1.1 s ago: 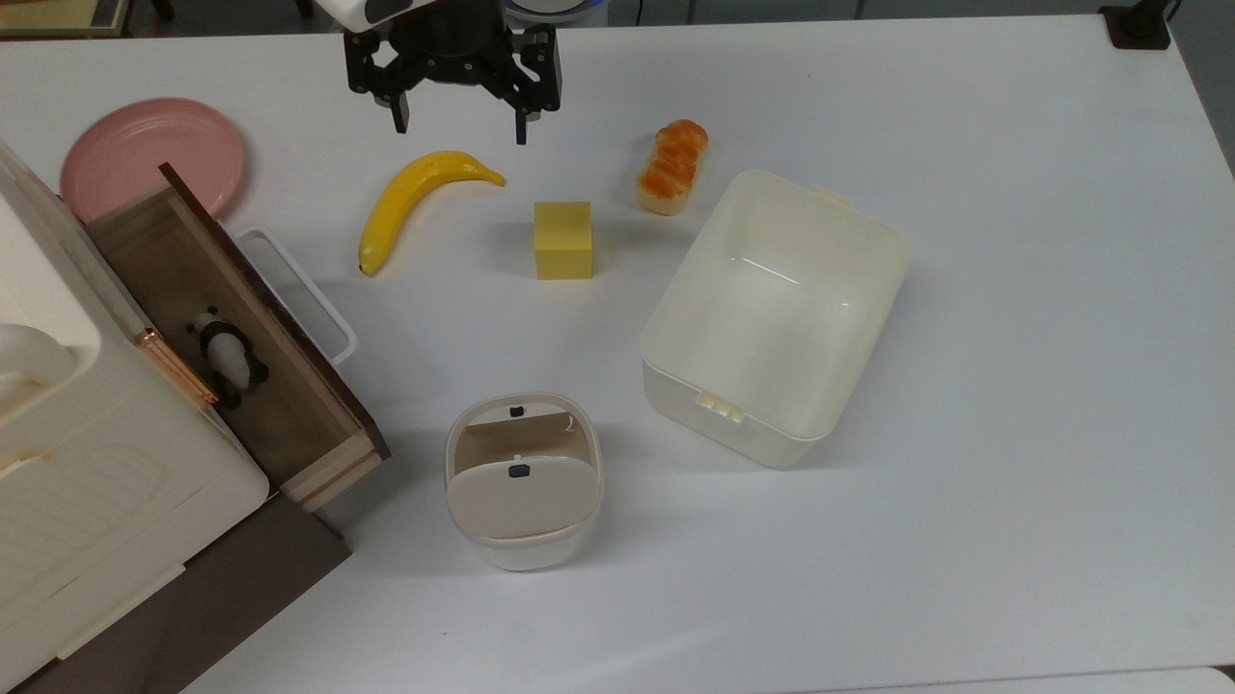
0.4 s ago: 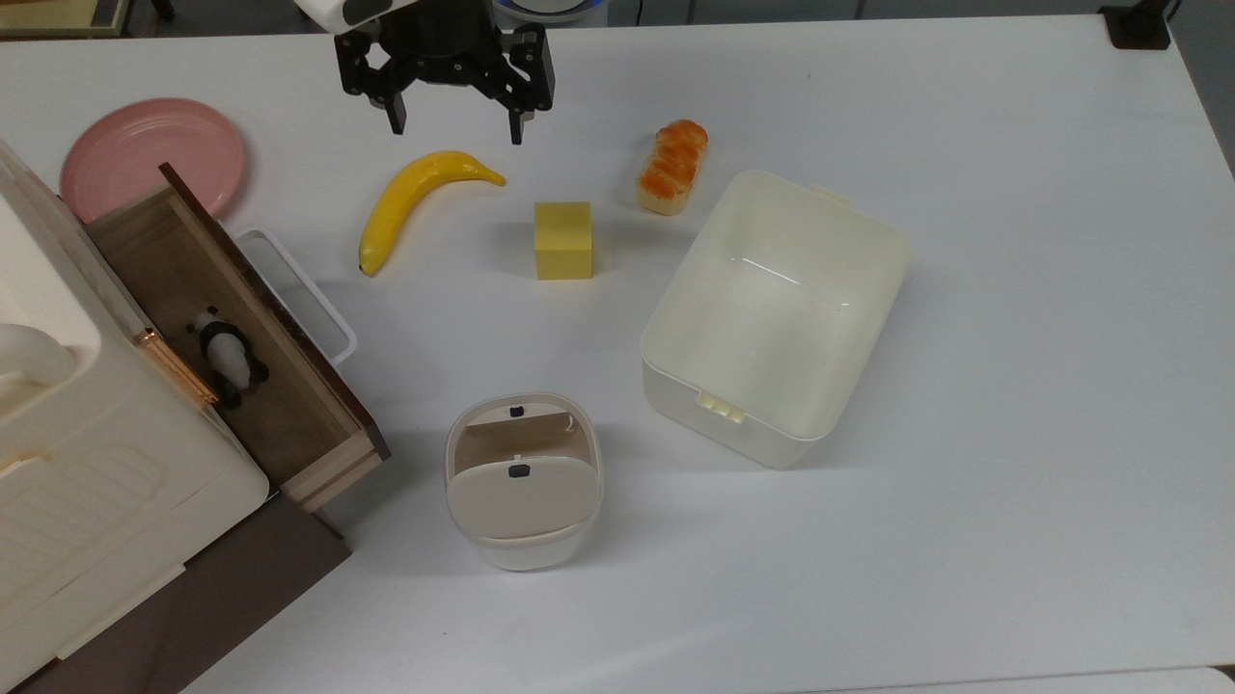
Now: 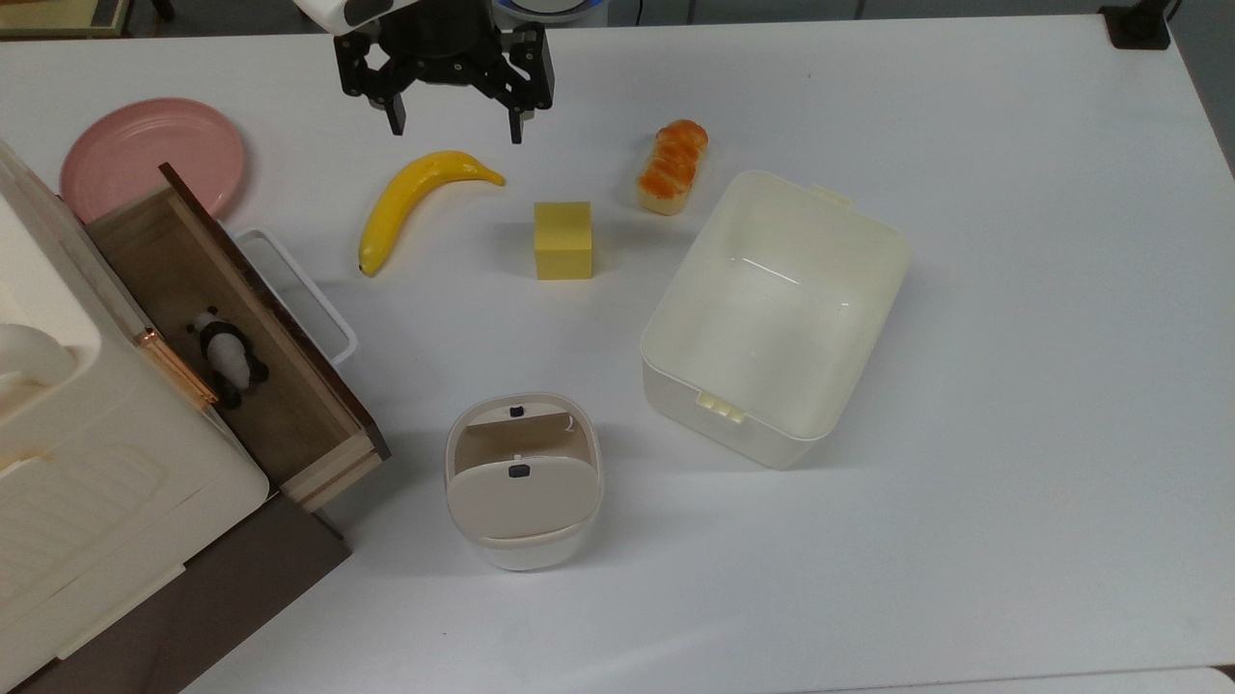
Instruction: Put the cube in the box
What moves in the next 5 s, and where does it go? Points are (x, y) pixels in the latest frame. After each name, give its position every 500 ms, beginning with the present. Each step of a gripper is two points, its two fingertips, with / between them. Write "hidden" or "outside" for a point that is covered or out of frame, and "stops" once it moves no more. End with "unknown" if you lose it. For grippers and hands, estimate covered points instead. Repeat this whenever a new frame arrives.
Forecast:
yellow cube: (563, 241) (563, 241) (563, 241) (563, 241) (563, 241) (563, 241) (563, 241) (555, 230) (593, 192) (734, 232) (765, 339)
gripper: (403, 128)/(511, 135) (408, 131)/(515, 136) (433, 126)/(539, 129) (505, 135)/(607, 137) (494, 154)/(589, 149) (500, 205)/(584, 196) (524, 236)/(603, 228) (523, 222)/(570, 216) (552, 173)/(609, 164) (706, 206)/(762, 197) (731, 249)/(831, 239)

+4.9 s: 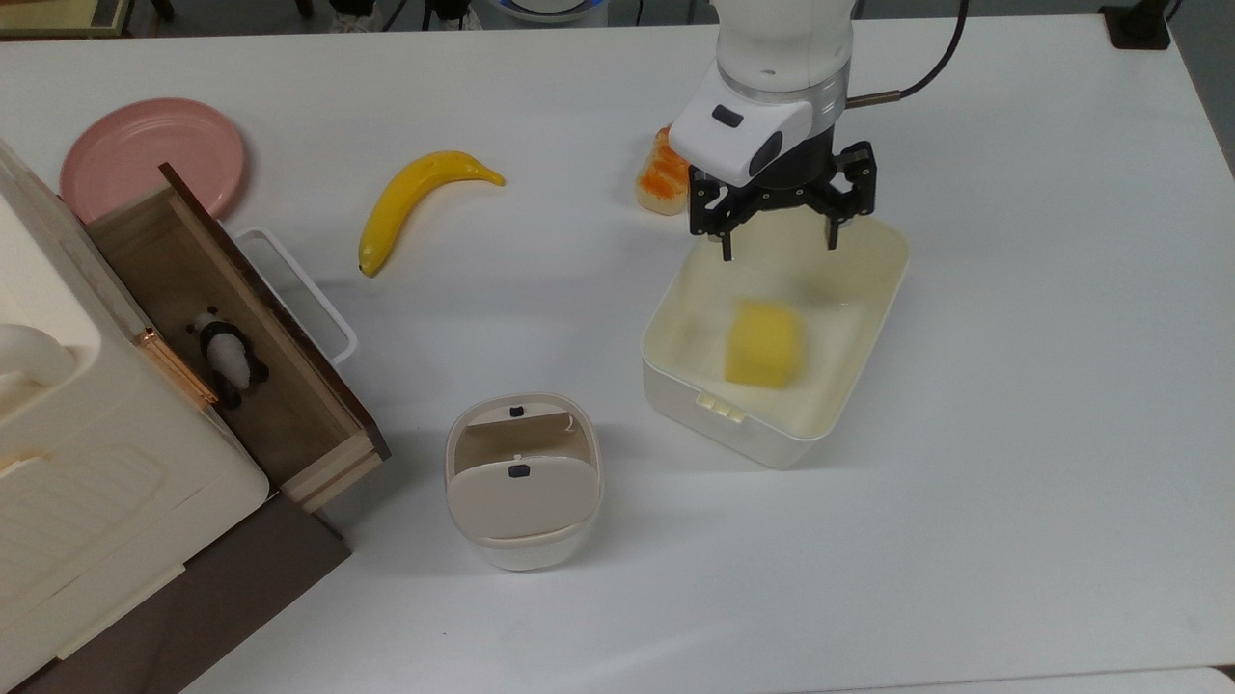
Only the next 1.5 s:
gripper: (732, 252)/(825, 241) (647, 205)/(750, 205) (429, 122)/(536, 136) (397, 121)/(504, 135)

